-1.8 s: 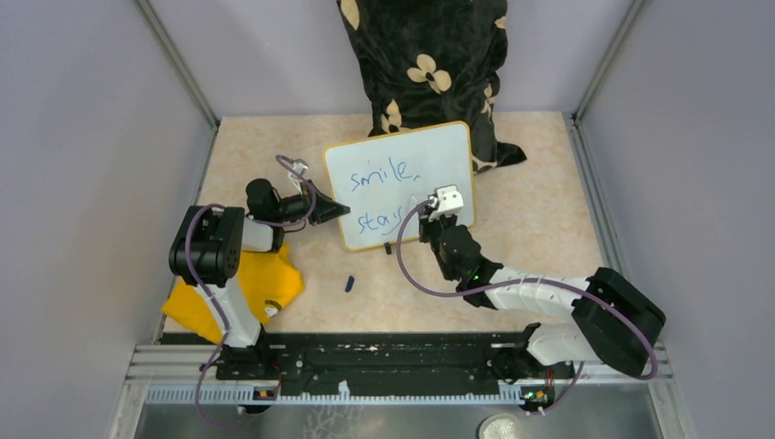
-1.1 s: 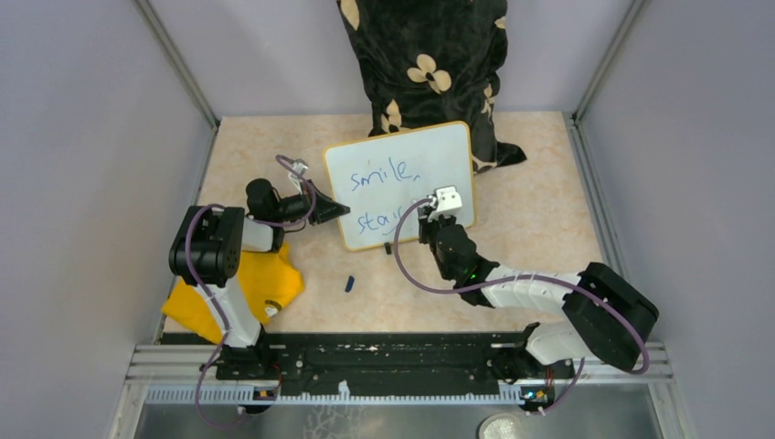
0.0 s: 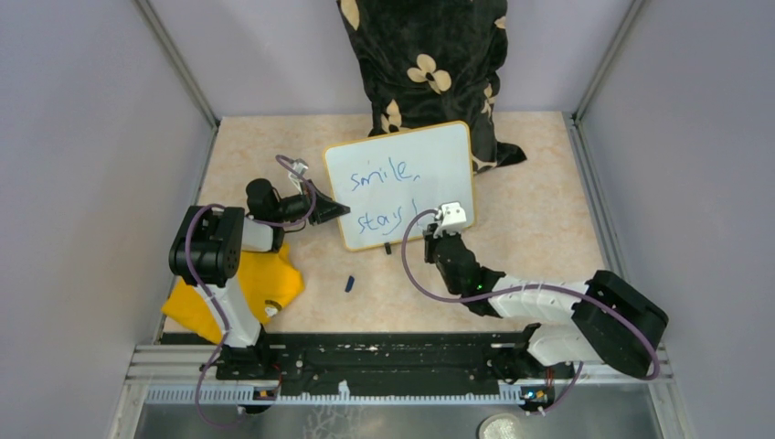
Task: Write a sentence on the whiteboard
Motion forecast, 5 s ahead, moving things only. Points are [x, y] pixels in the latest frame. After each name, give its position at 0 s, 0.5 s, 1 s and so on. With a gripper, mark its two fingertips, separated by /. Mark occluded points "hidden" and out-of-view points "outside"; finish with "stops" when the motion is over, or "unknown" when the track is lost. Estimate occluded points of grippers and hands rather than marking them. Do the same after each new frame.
white marker pen: [426, 229] [427, 223] [427, 217] [425, 215] [425, 216] [428, 218] [432, 218] stops
robot's right gripper: [427, 230]/[429, 230] [429, 214]/[432, 213] [429, 213]/[431, 213] [426, 214]/[429, 213] [423, 215]/[426, 215] [430, 217]/[433, 217] [434, 216]/[436, 216] stops

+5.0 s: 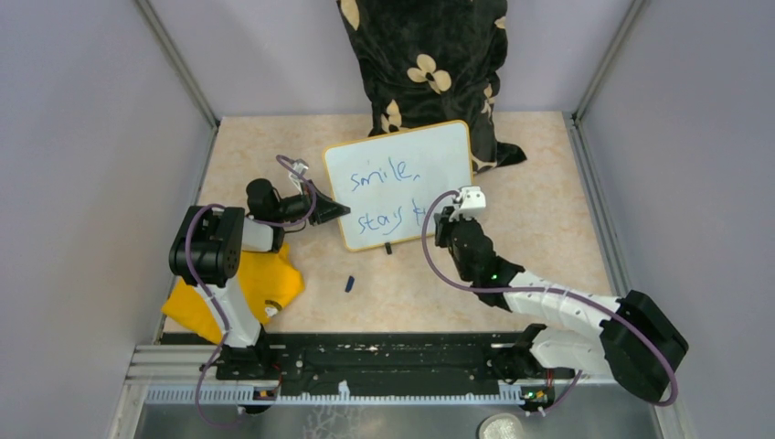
white marker pen: [437, 216] [441, 213] [440, 214] [441, 217] [440, 214] [440, 211] [443, 210] [445, 211] [450, 210] [455, 200] [455, 194]
robot's right gripper: [438, 213]/[441, 213] [442, 210]/[445, 210] [441, 211]/[444, 211] [442, 215]/[445, 215] [442, 214]/[444, 214] [442, 209]/[445, 209] [445, 208]/[448, 208] [448, 209]/[450, 209] [450, 211]/[453, 211] [459, 192]/[462, 192] [458, 191]/[461, 192]

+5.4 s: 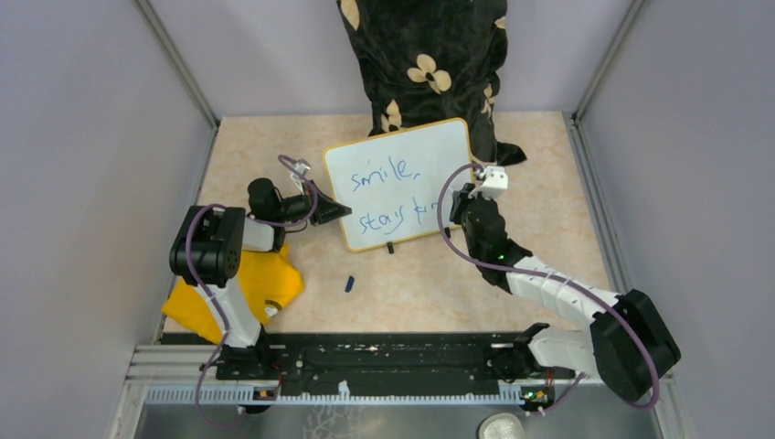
white marker pen: [455, 194] [457, 204] [459, 211] [458, 210] [455, 205] [452, 208] [456, 212] [461, 213] [448, 219] [436, 214] [434, 206]
robot's right gripper: [458, 192]/[461, 192] [459, 202]/[462, 202] [461, 211]/[464, 212] [461, 209]/[464, 210] [457, 204]/[460, 204] [454, 209]/[457, 209] [459, 213]/[462, 213] [465, 210]/[468, 211] [445, 216]/[448, 216] [433, 209]/[436, 208] [432, 201]/[435, 201]

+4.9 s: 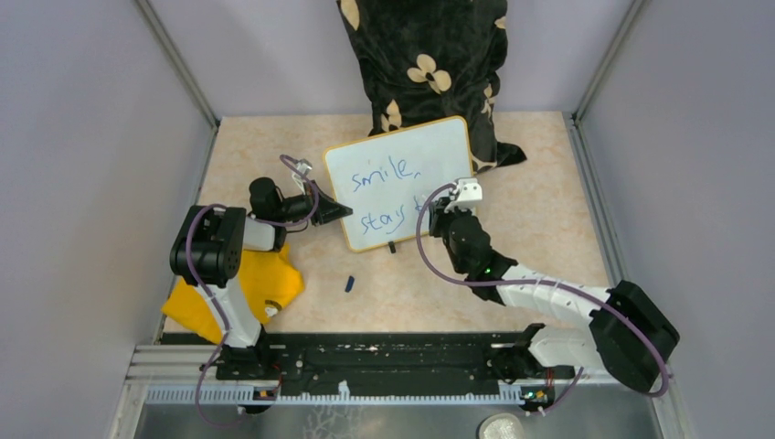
white marker pen: [434, 206] [434, 205] [434, 205] [434, 206] [435, 206] [450, 209] [470, 228] [473, 227] [470, 223] [469, 215] [470, 212]
robot's right gripper: [432, 201]/[435, 201] [434, 202]/[436, 201] [434, 203]/[437, 203] [435, 203]/[437, 203] [435, 204]/[438, 204] [452, 194]/[454, 194] [472, 226]/[475, 226] [477, 224]/[479, 224] [472, 220]/[474, 221] [470, 211]/[472, 212] [474, 207]/[476, 209]

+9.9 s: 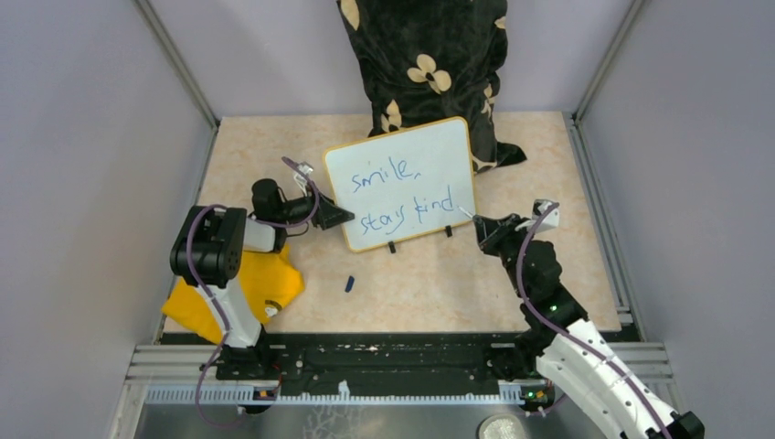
white marker pen: [475, 218] [472, 224] [472, 227] [482, 234] stops
robot's left gripper: [348, 209]/[354, 215] [315, 191]/[334, 195] [267, 209]/[292, 195] [286, 245]/[311, 229] [329, 260]/[356, 260] [342, 269]/[361, 272] [340, 278]/[357, 282] [344, 281]/[356, 285] [347, 281]/[356, 284] stops
robot's right gripper: [478, 216]/[480, 216] [479, 223]/[481, 223] [475, 225]/[478, 225] [484, 233]/[486, 233] [490, 232]/[492, 232] stops

